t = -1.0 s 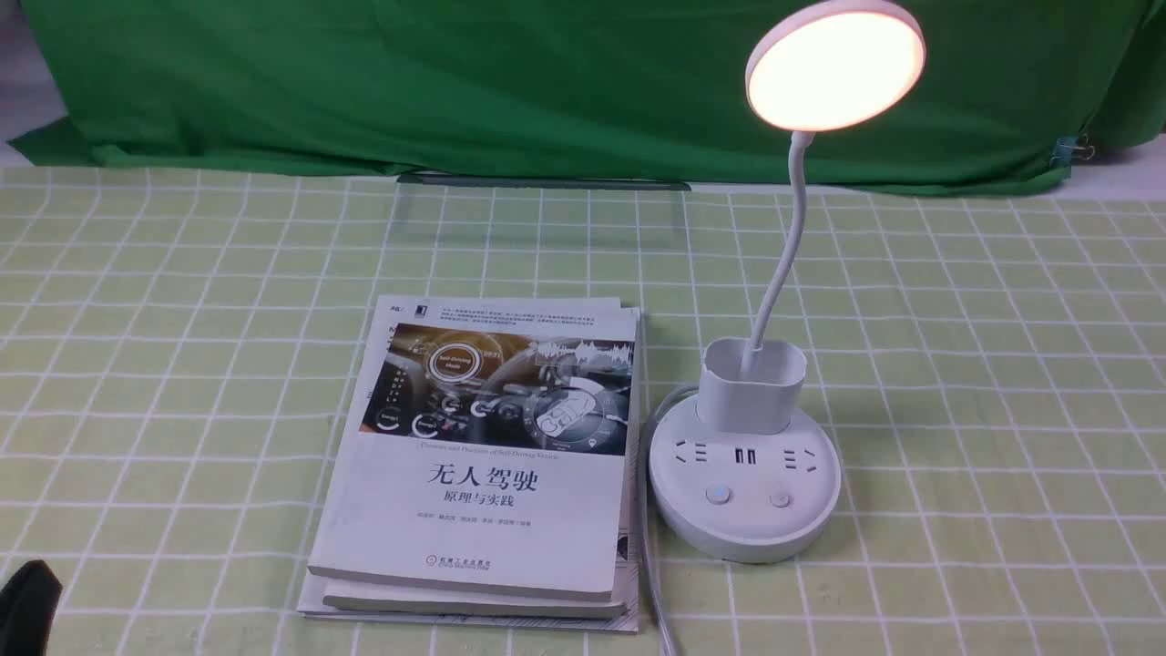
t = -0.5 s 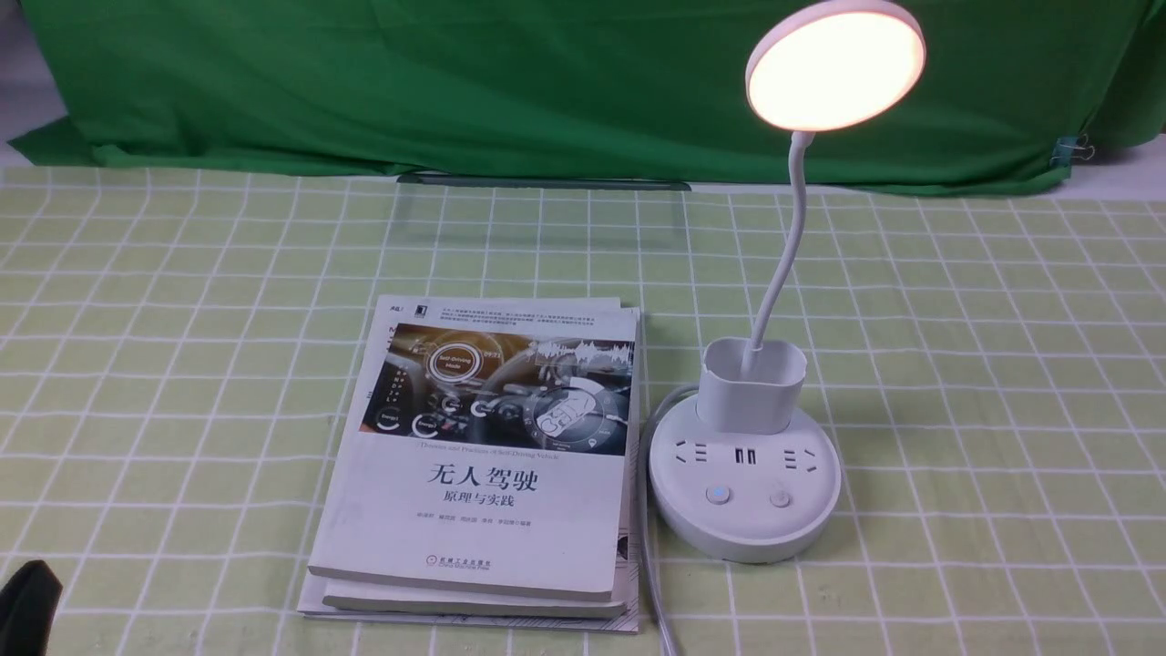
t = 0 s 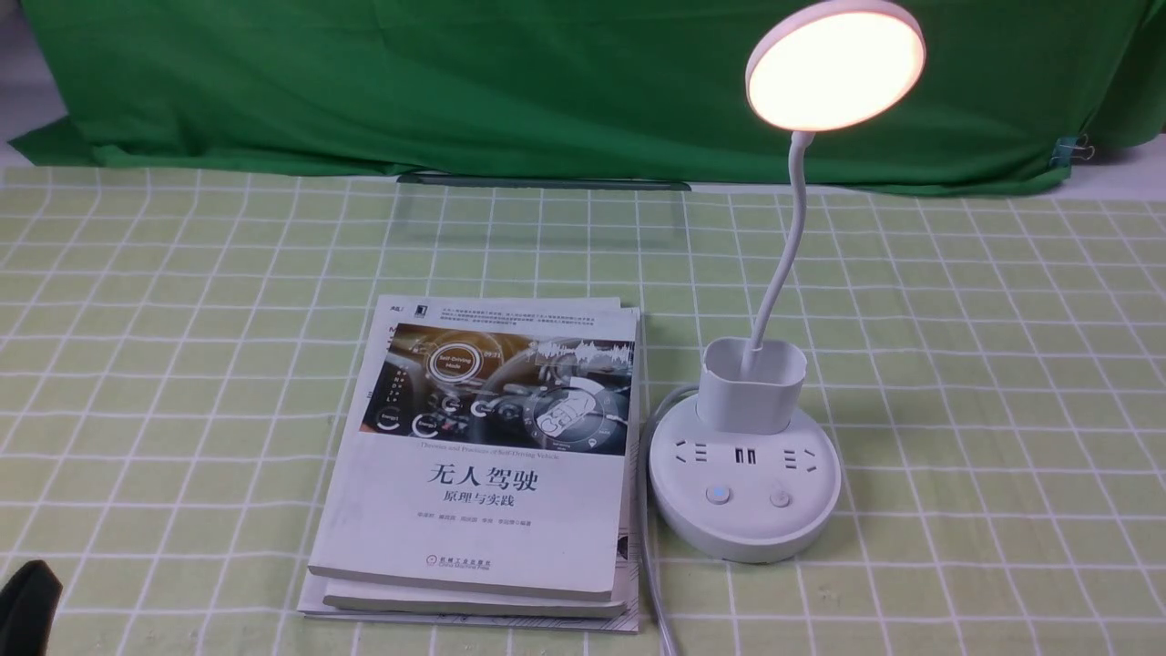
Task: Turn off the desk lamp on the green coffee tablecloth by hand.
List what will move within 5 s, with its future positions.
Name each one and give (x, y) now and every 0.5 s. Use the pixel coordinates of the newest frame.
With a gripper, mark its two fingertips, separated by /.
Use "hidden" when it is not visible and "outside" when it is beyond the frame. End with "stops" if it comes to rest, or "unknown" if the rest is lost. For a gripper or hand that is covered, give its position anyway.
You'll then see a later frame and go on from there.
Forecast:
robot's right gripper: outside outside outside (1057, 523)/(1064, 522) (860, 517)/(866, 514) (800, 455)/(806, 452) (771, 448)/(776, 445) (765, 472)/(770, 469) (766, 449)/(771, 446) (764, 461)/(769, 459) (758, 437)/(764, 435)

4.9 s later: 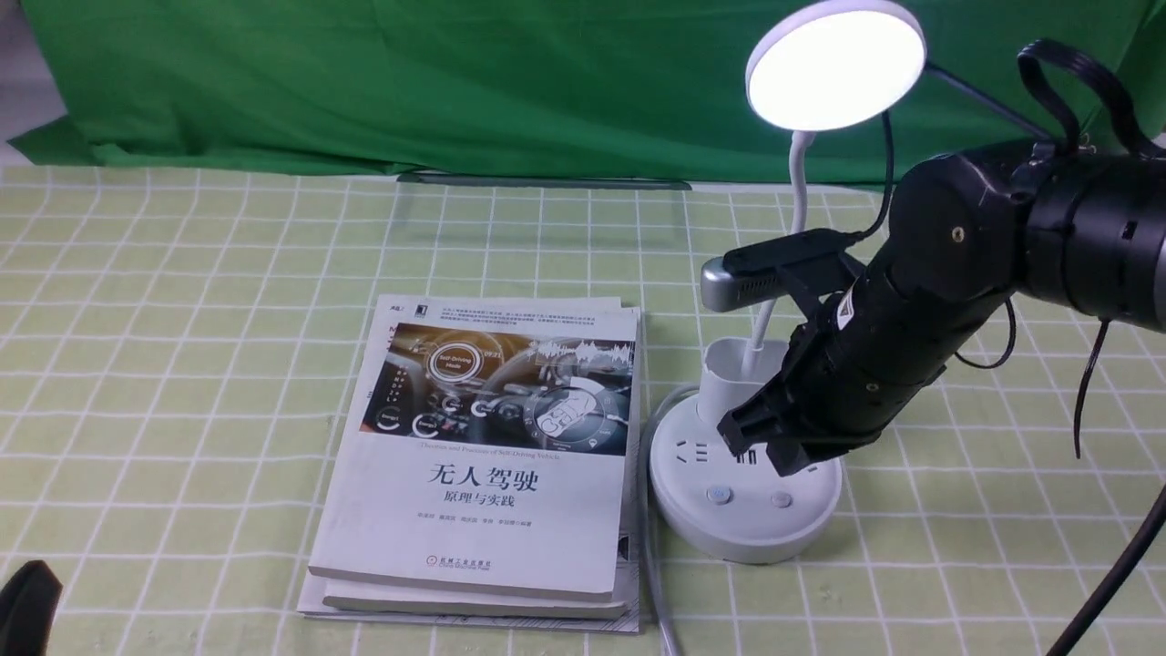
robot's right gripper: (761, 431)/(767, 428) (755, 463)/(760, 461) (764, 416)/(769, 413) (754, 462)/(759, 459) (838, 464)/(844, 461) (957, 458)/(965, 454) (1127, 468)/(1134, 465) outside outside outside outside

